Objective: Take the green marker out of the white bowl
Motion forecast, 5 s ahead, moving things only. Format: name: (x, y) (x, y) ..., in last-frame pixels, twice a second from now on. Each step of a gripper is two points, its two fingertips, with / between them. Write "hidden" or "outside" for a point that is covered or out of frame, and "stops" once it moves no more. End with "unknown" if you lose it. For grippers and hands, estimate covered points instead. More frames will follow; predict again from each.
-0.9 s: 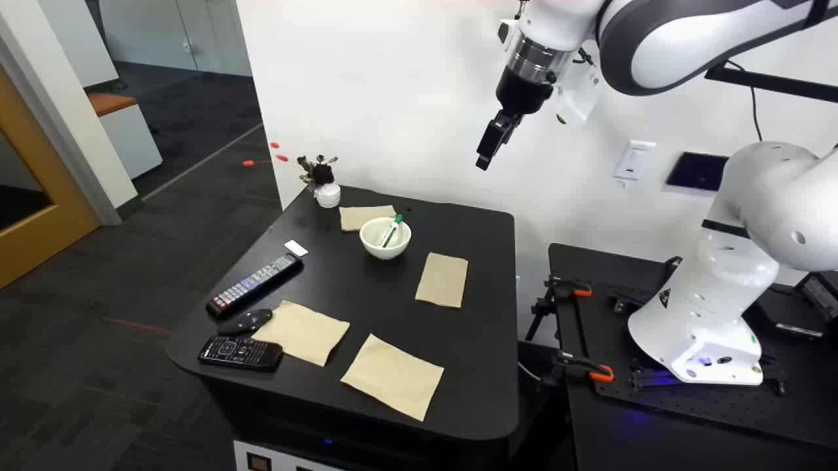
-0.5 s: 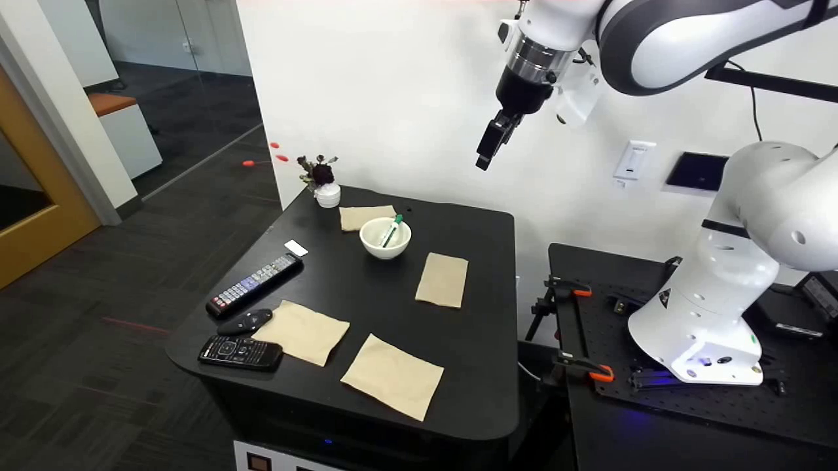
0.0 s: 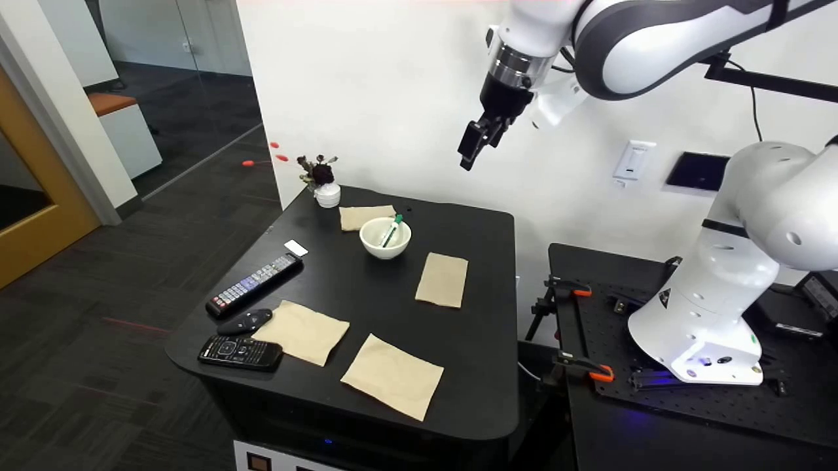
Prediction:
gripper: (489, 145)/(466, 166) (466, 166)/(433, 181) (439, 185)/(402, 189) (435, 186)/(398, 190) (443, 197)/(406, 195) (429, 211)/(395, 203) (408, 225)/(375, 214) (406, 232)/(375, 220) (397, 228)/(382, 222) (398, 231)/(384, 226) (400, 235)/(386, 230)

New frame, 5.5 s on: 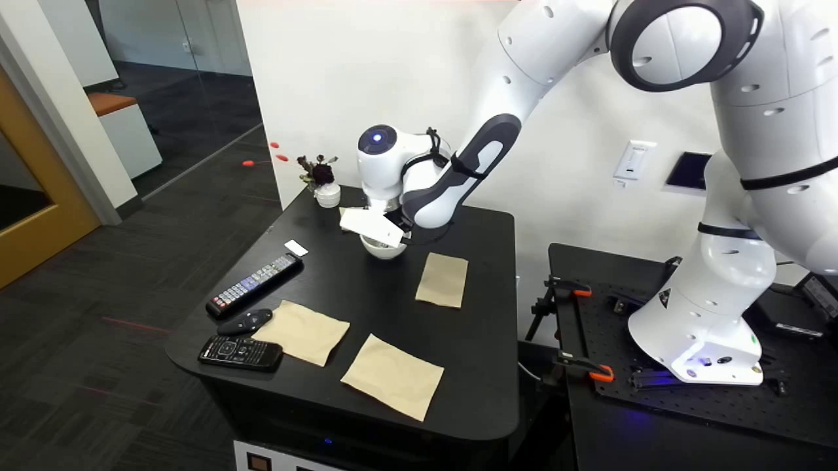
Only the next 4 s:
green marker: hidden hidden (399, 194) (416, 191) (436, 205) (447, 227) (454, 242) (451, 244) (447, 246)
gripper: (393, 235)/(387, 232) (389, 219)/(382, 216) (394, 192)/(388, 190) (424, 184)/(416, 183) (438, 201)/(431, 202) (449, 222)/(443, 223) (456, 237)/(450, 239) (454, 240)/(447, 242) (449, 216)/(426, 222)

